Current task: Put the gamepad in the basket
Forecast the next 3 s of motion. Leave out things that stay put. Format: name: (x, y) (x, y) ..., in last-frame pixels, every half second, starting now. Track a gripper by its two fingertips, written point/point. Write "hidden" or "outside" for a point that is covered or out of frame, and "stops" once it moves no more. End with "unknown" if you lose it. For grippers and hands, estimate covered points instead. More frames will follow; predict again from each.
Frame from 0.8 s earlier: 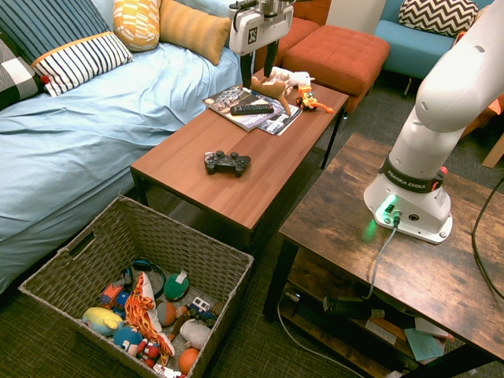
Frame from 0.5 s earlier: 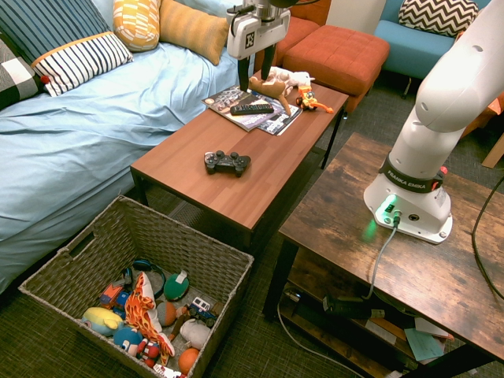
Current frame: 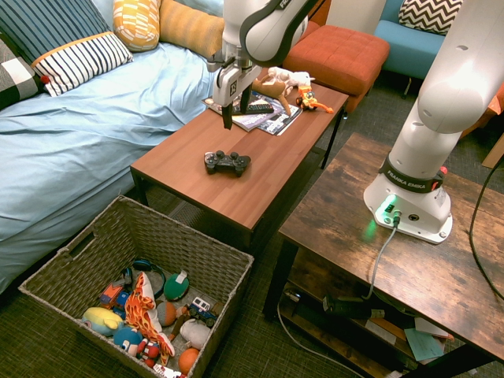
black gamepad: (227, 162) (227, 162) (227, 162) (227, 162) (226, 163) (195, 170) (154, 180)
robot gripper: (228, 129)/(243, 113) (214, 143)/(227, 126) (217, 164)/(226, 145) (220, 174)/(228, 156) (217, 174)/(223, 159) (183, 181)/(190, 166) (138, 192)/(147, 176)

